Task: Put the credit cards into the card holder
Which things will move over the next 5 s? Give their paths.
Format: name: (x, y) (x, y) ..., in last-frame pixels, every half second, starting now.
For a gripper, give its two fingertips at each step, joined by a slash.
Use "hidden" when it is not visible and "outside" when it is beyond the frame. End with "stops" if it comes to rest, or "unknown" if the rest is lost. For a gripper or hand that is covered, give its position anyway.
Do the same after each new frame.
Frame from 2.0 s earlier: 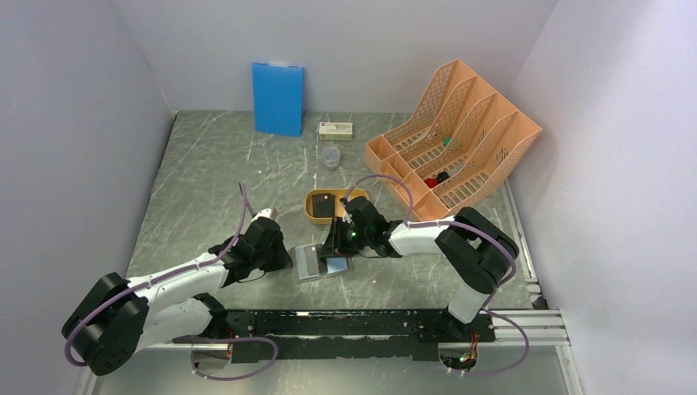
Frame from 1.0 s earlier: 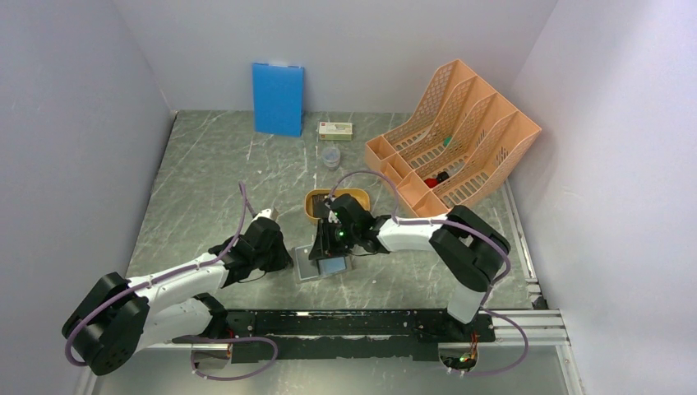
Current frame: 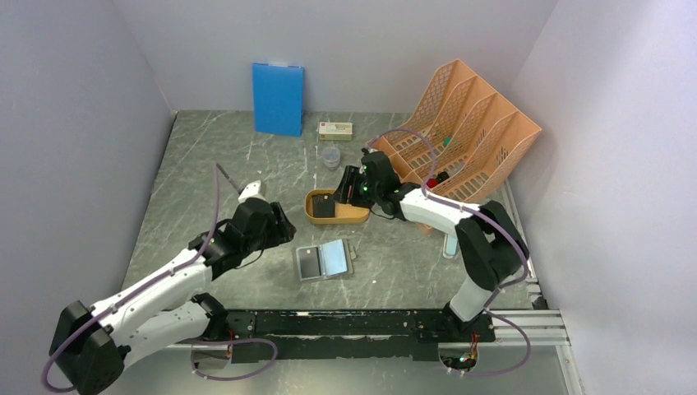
black credit card: (323, 205) (323, 205) (324, 205) (326, 205) (329, 205) (335, 200) (341, 200) (359, 235) (364, 251) (360, 258) (356, 265)
robot's left gripper: (277, 233)/(295, 229) (279, 238)/(296, 234) (277, 245)/(293, 240) (278, 246)/(294, 242) (278, 247)/(294, 243) (279, 245)/(294, 241) (283, 240)/(298, 237) (318, 249)/(337, 253) (324, 256)/(342, 261) (329, 256)/(331, 257) (326, 259)/(326, 259)
robot's right gripper: (332, 197)/(347, 200) (325, 200)/(338, 203) (329, 203)/(334, 204) (333, 202)/(335, 203) (337, 201)/(338, 202) (340, 197)/(340, 197) (346, 195)/(346, 195) (371, 231)/(371, 231) (367, 244)/(367, 244) (368, 244)/(368, 244) (359, 258)/(359, 258)

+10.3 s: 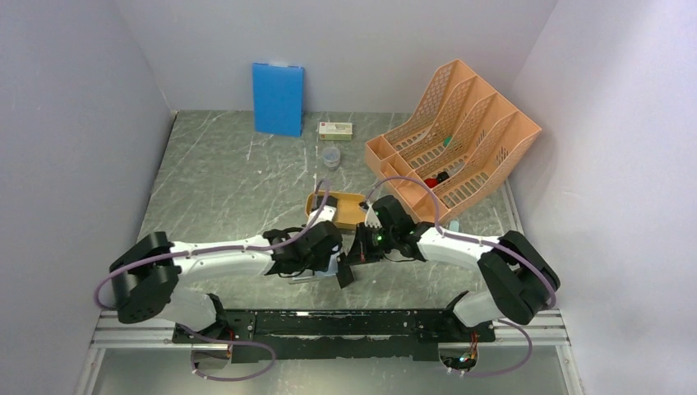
black credit card: (344, 272) (332, 269) (321, 266) (324, 256) (324, 259) (322, 261) (320, 260) (318, 259) stops
robot's left gripper: (315, 256)/(327, 260) (302, 253)/(316, 256) (302, 256)/(310, 256) (285, 253)/(287, 253) (278, 261)/(279, 261) (282, 260)/(282, 260) (284, 259)/(284, 259) stops
robot's right gripper: (345, 263)/(345, 263) (329, 259)/(329, 259) (319, 259)/(319, 259) (330, 248)/(330, 248) (328, 252)/(328, 252) (326, 253)/(326, 253) (323, 254)/(323, 254) (320, 252)/(320, 252) (319, 253)/(319, 253) (315, 254)/(315, 254) (312, 255)/(320, 257)

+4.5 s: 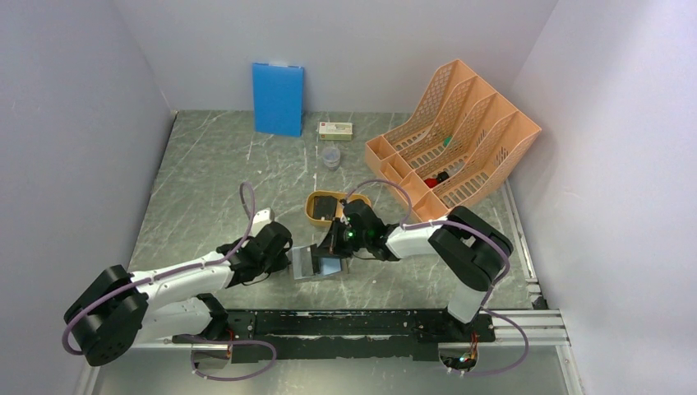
robot's right gripper: (315, 254)/(315, 254) (312, 255)/(320, 257) (309, 257)/(317, 259) (304, 258)/(315, 259) (308, 254)/(323, 254) (323, 254)/(325, 254) (319, 258)/(320, 258) (317, 259)/(317, 259) (317, 244)/(324, 243) (332, 204)/(348, 207) (327, 201)/(342, 205)

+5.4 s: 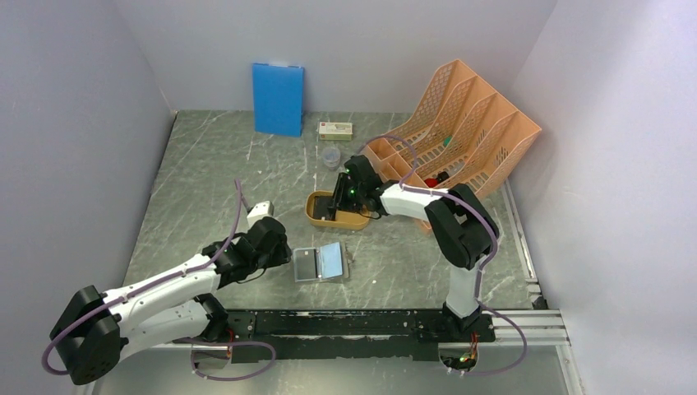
black credit card: (325, 208) (325, 208) (327, 207) (330, 208) (331, 212) (333, 210) (339, 210) (354, 228) (363, 259) (356, 265) (355, 267)
robot's left gripper: (279, 253)/(290, 251) (279, 256)/(290, 253) (280, 255)/(290, 253) (280, 254)/(291, 252) (280, 256)/(290, 254) (282, 252)/(292, 250) (282, 241)/(292, 239) (300, 246)/(320, 248) (322, 253)/(340, 257) (323, 255)/(339, 259) (328, 252)/(330, 253)
robot's right gripper: (330, 205)/(339, 207) (333, 202)/(334, 202) (336, 200)/(336, 200) (339, 200)/(339, 200) (338, 206)/(338, 206) (341, 200)/(341, 200) (351, 201)/(351, 201) (368, 216)/(368, 216) (366, 248)/(366, 248) (361, 254)/(361, 254) (360, 257)/(360, 257)

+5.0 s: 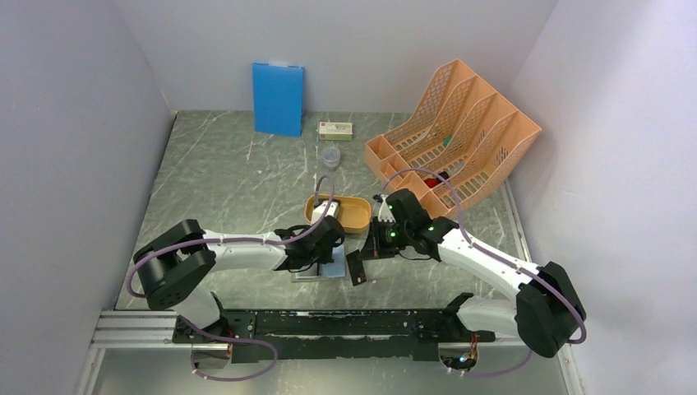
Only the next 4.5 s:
black credit card: (355, 267) (354, 279) (354, 280) (351, 279) (345, 278) (339, 271) (322, 265) (313, 264) (329, 255) (325, 260)
robot's left gripper: (329, 252)/(330, 253) (329, 252)/(329, 252) (328, 252)/(329, 252) (328, 252)/(329, 252) (328, 252)/(328, 252) (315, 252)/(325, 254) (298, 252)/(309, 252) (290, 255)/(299, 255) (270, 262)/(279, 260) (276, 260)/(283, 258)
robot's right gripper: (360, 257)/(360, 257) (357, 268)/(357, 268) (358, 269)/(358, 269) (355, 268)/(355, 268) (348, 267)/(348, 267) (342, 260)/(342, 260) (325, 255)/(325, 255) (314, 256)/(314, 256) (334, 246)/(334, 246) (329, 249)/(329, 249)

